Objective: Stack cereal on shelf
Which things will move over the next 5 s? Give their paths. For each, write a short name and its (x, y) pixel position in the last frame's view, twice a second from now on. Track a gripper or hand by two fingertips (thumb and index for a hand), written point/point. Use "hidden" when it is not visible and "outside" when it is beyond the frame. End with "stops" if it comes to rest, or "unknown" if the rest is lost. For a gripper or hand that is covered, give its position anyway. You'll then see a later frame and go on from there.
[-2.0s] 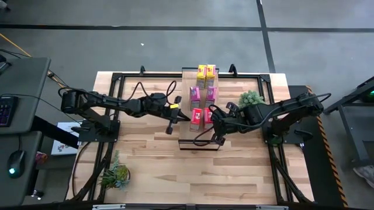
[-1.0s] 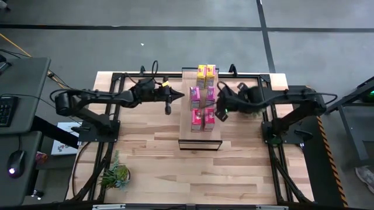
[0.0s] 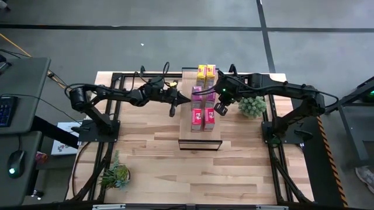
robot's left gripper: (191, 101)/(191, 101) (192, 98)/(192, 98) (179, 87)/(179, 87) (162, 115)/(162, 115) (148, 120)/(148, 120) (147, 124)/(147, 124) stops
robot's right gripper: (218, 99)/(218, 99) (219, 100)/(219, 100) (223, 99)/(223, 99) (224, 94)/(224, 94) (224, 96)/(224, 96) (224, 102)/(224, 102) (236, 114)/(236, 114) (232, 117)/(232, 117) (232, 113)/(232, 113) (235, 114)/(235, 114) (234, 118)/(234, 118)

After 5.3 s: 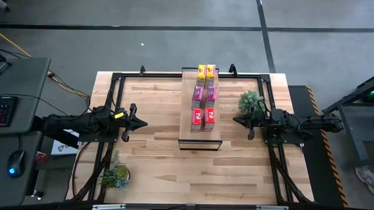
human hand: outside outside outside outside outside outside (1, 166)/(9, 159) (3, 163)/(13, 153) stops

